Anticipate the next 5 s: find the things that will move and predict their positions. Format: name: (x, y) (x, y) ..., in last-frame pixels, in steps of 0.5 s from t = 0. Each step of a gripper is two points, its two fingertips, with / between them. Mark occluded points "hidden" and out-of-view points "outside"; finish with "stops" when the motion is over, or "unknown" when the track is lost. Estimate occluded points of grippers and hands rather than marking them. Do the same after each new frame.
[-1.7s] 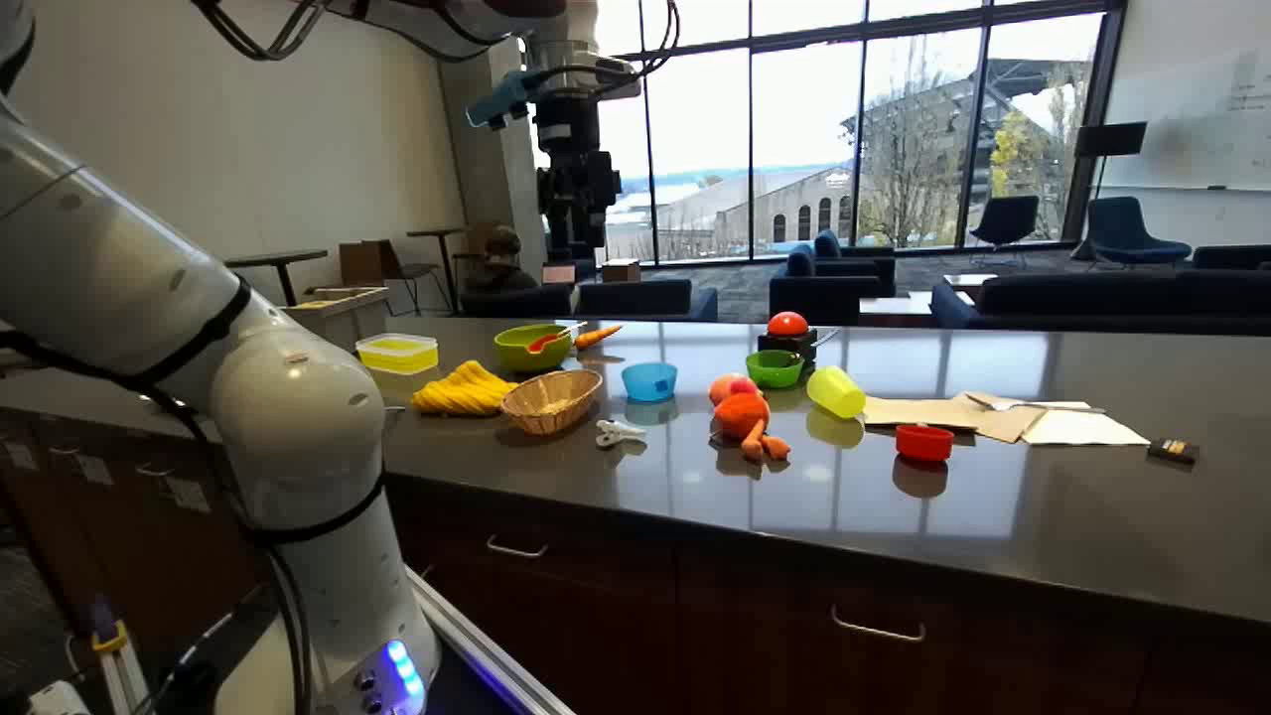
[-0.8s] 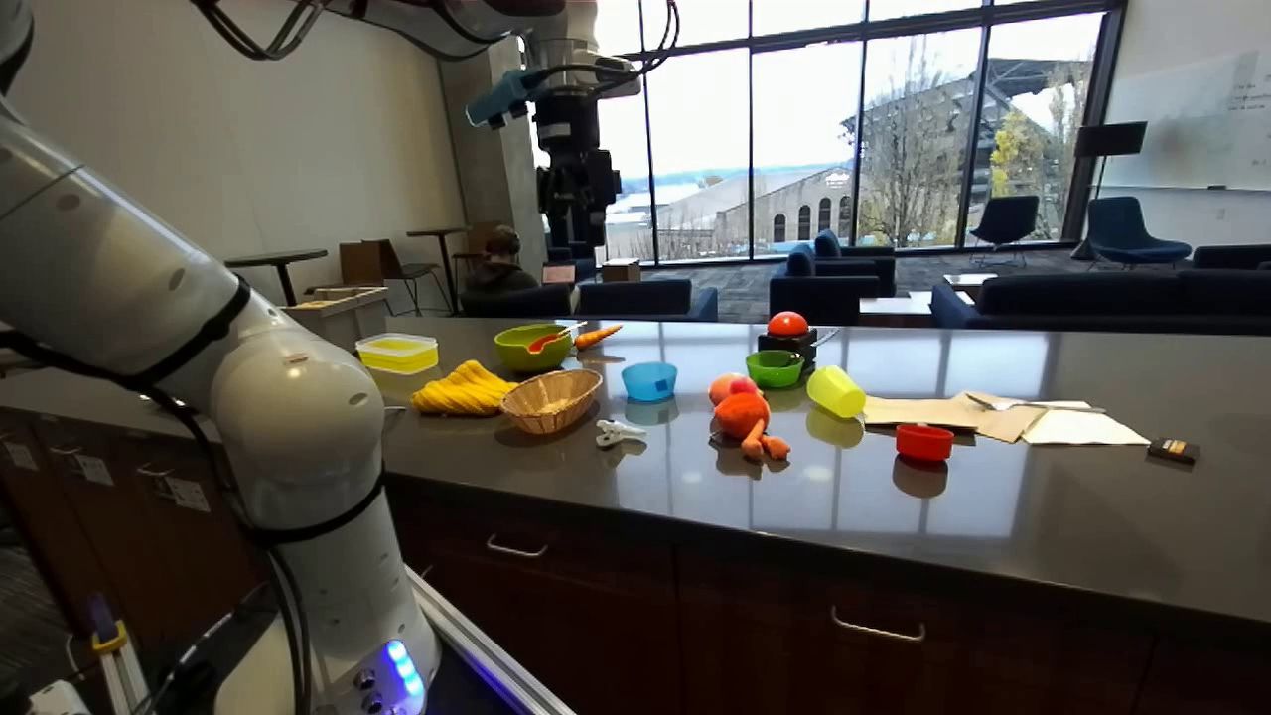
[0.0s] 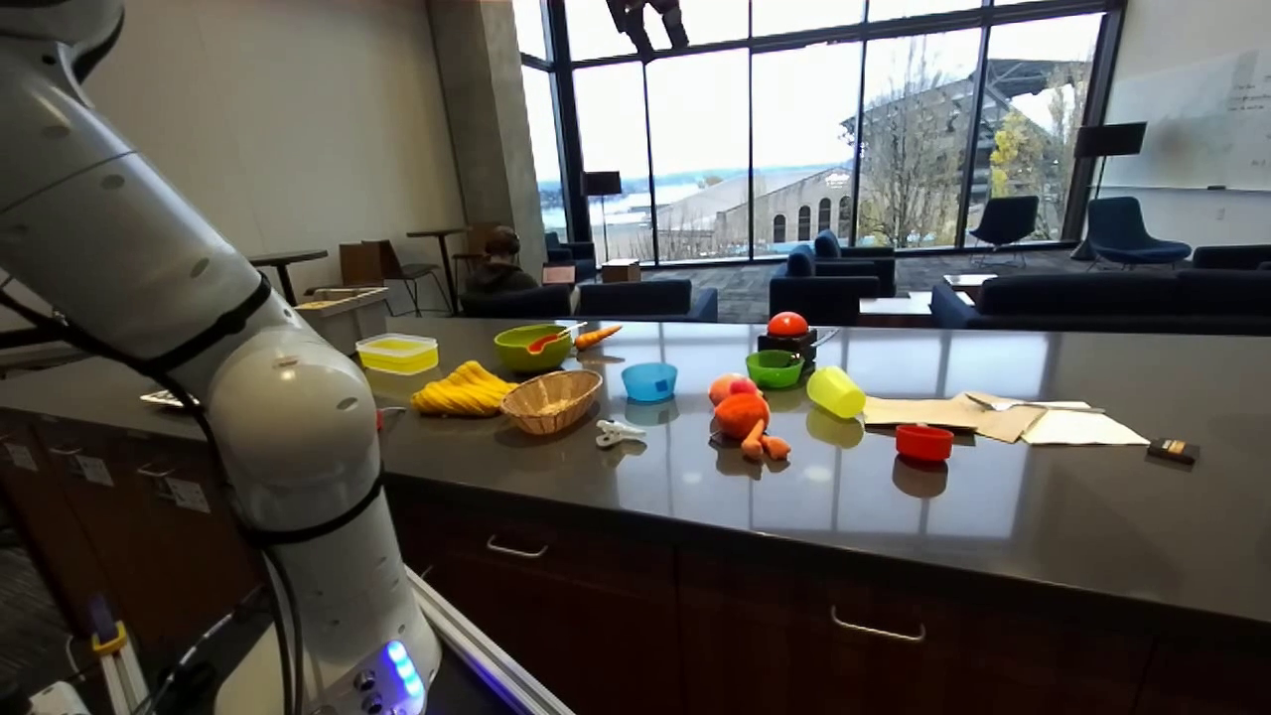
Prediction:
gripper: (690, 50)/(659, 65) (725, 70)/(698, 99) (725, 119)/(701, 143) (734, 128)/(713, 149) (786, 121)/(770, 149) (825, 174)/(815, 203) (802, 272)/(793, 299) (763, 333)/(753, 348) (788, 348)/(786, 349) (838, 318)/(837, 314) (854, 298)/(857, 293)

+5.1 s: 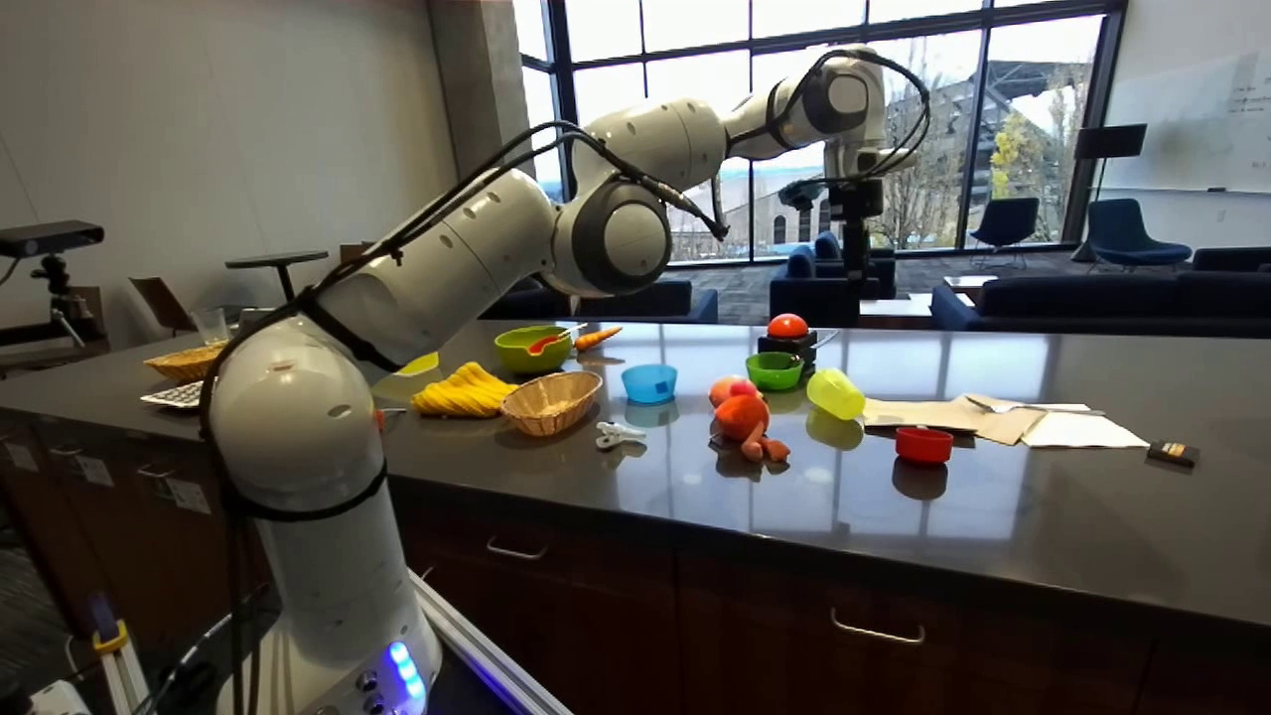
brown paper napkin: (919, 411) (919, 411) (919, 411) (919, 411) (919, 410) (919, 411) (915, 413) (909, 413) (906, 413) (884, 362) (841, 315)
gripper: (860, 289)/(864, 283) (905, 261)/(925, 253) (832, 351)/(859, 356) (821, 380)/(853, 383) (862, 429)/(902, 422) (864, 434)/(906, 423) (870, 433)/(902, 424) (882, 430)/(891, 428) (891, 428)/(891, 428) (895, 383)/(896, 383) (838, 296)/(838, 296)

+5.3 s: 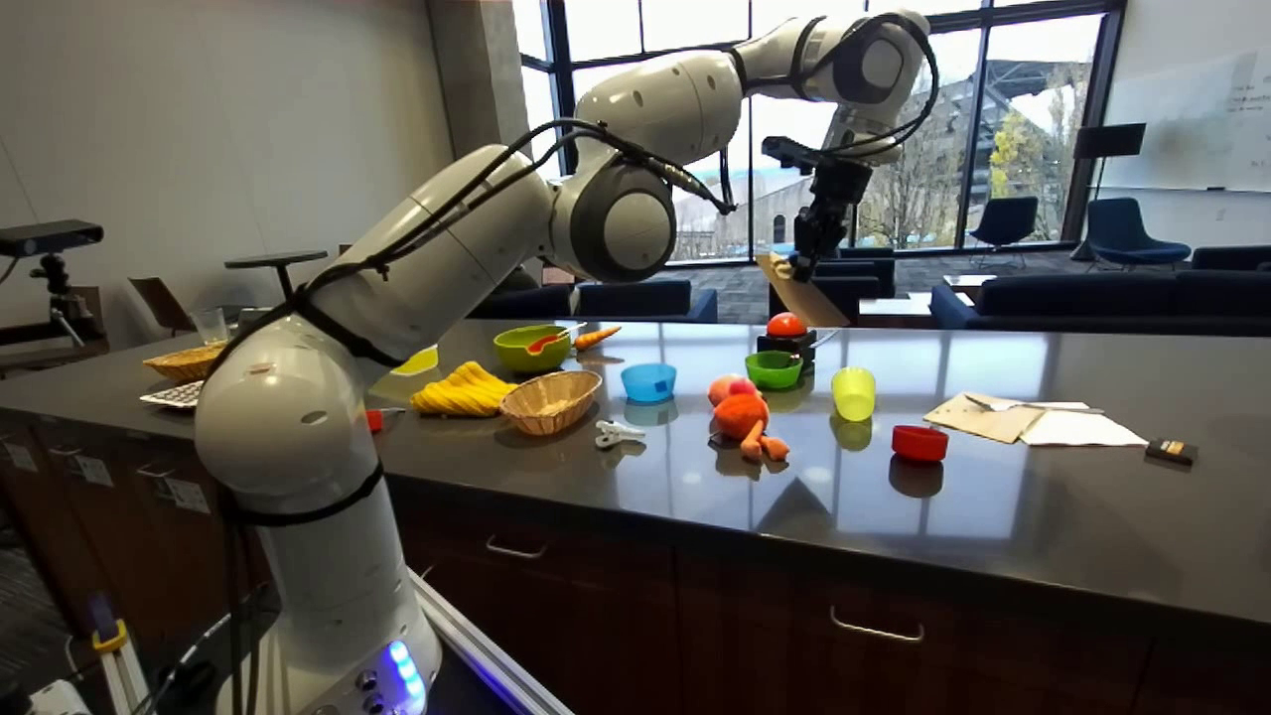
brown paper napkin: (800, 292) (718, 271) (723, 281) (730, 290) (683, 261) (643, 257) (681, 287) (715, 294) (723, 281) (714, 259) (682, 224)
yellow plastic cup: (854, 393) (846, 393) (836, 393) (827, 393) (836, 394) (850, 395) (846, 393) (838, 393) (830, 393) (833, 395) (842, 394)
gripper: (800, 283)/(800, 283) (729, 265)/(730, 265) (715, 271)/(715, 271) (743, 273)/(743, 273) (694, 243)/(694, 243) (664, 247)/(664, 247) (704, 274)/(704, 274) (756, 281)/(756, 281) (748, 249)/(747, 249) (753, 230)/(753, 231) (717, 197)/(717, 197)

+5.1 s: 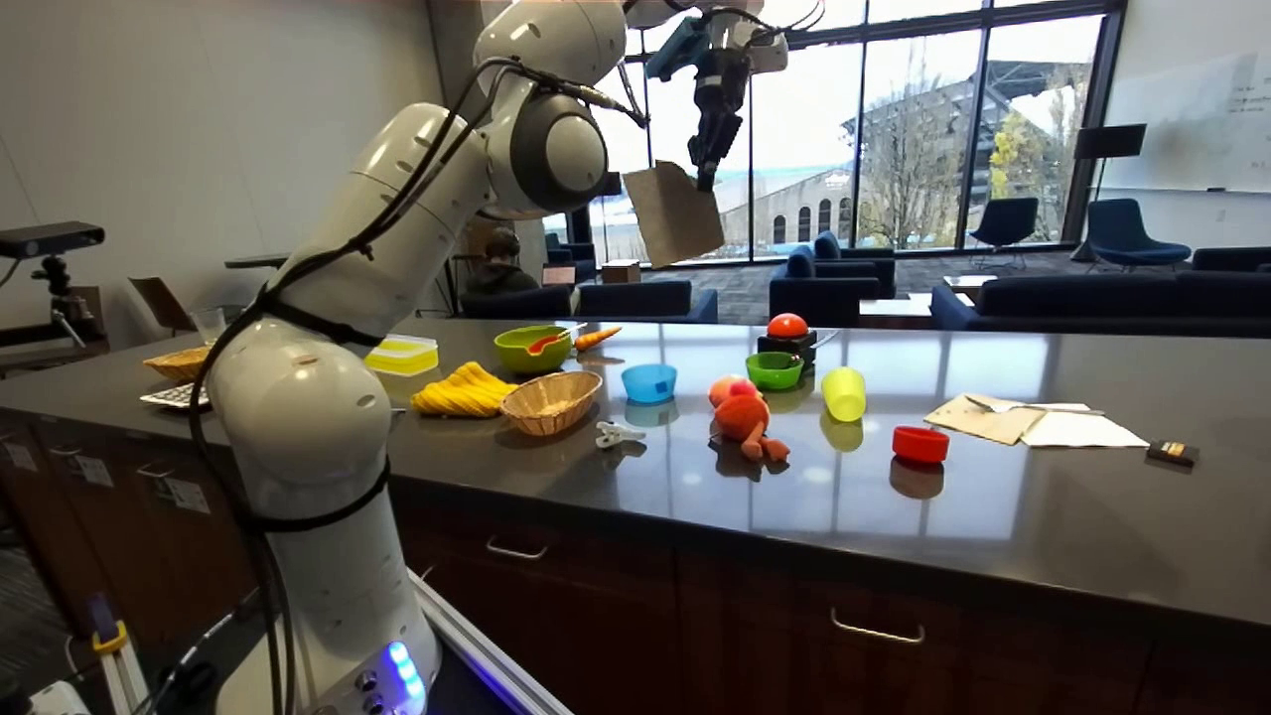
brown paper napkin: (673, 214) (662, 234) (657, 255) (696, 298) (718, 351) (711, 358) (712, 348) (722, 342) (699, 326) (682, 318) (695, 325)
gripper: (705, 193)/(704, 193) (667, 201)/(667, 201) (682, 236)/(682, 236) (715, 274)/(715, 274) (728, 329)/(728, 329) (721, 343)/(721, 343) (723, 329)/(723, 329) (735, 327)/(736, 327) (711, 312)/(711, 312) (696, 301)/(696, 301) (712, 304)/(712, 304)

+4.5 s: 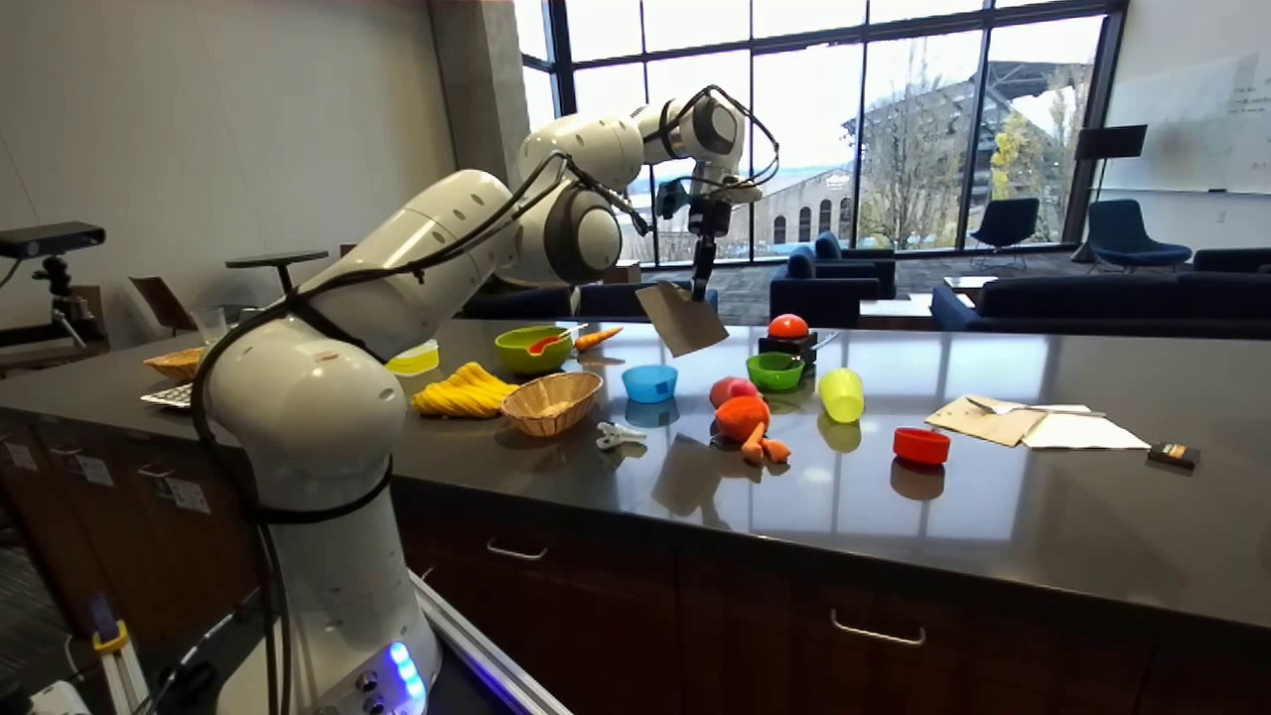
brown paper napkin: (681, 318) (696, 325) (697, 327) (697, 329) (716, 334) (762, 344) (748, 332) (718, 330) (702, 355) (686, 380) (668, 381)
gripper: (697, 301)/(697, 301) (713, 304)/(713, 304) (719, 300)/(719, 300) (719, 303)/(719, 303) (733, 310)/(732, 310) (798, 324)/(797, 325) (776, 307)/(775, 307) (739, 308)/(738, 308) (717, 356)/(717, 356) (710, 366)/(710, 366) (688, 369)/(687, 369)

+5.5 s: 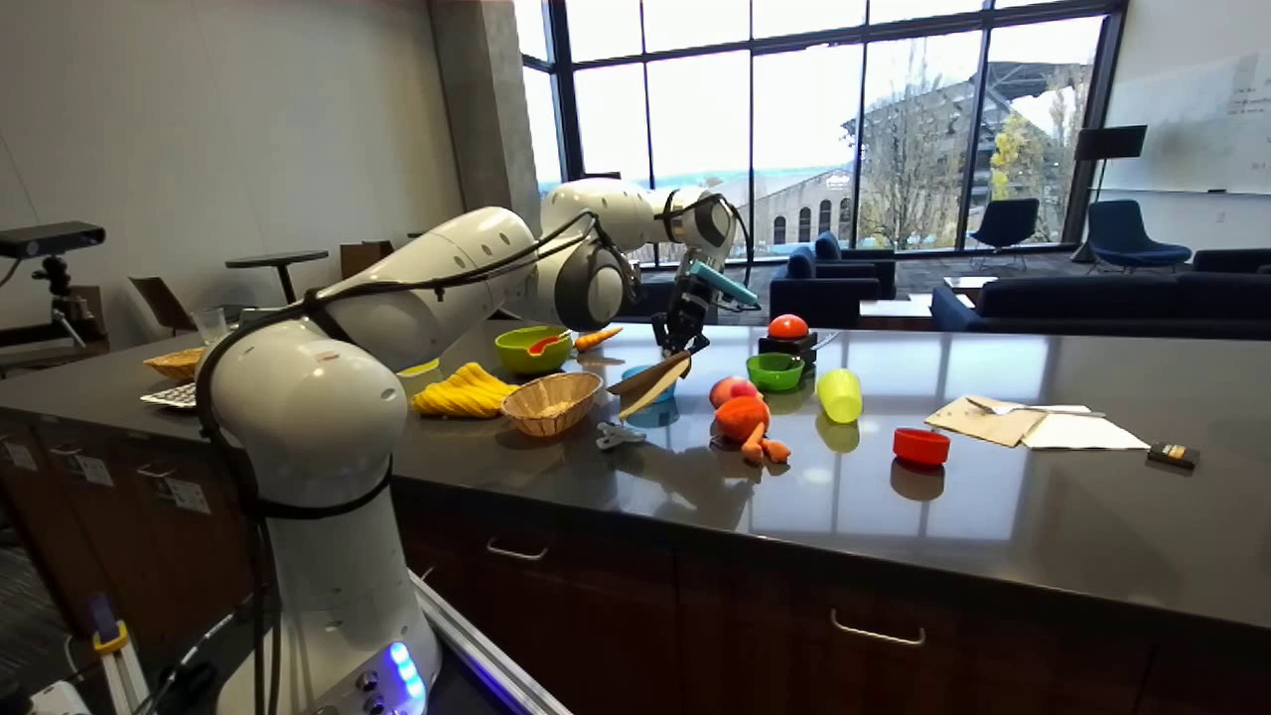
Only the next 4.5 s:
brown paper napkin: (649, 383) (644, 385) (672, 383) (702, 379) (723, 376) (734, 380) (732, 381) (726, 383) (718, 385) (712, 385)
gripper: (666, 372)/(666, 371) (661, 374)/(661, 374) (695, 373)/(694, 373) (724, 362)/(723, 362) (754, 358)/(753, 358) (764, 369)/(764, 369) (762, 379)/(761, 379) (759, 392)/(758, 392) (750, 398)/(750, 399) (739, 402)/(739, 402)

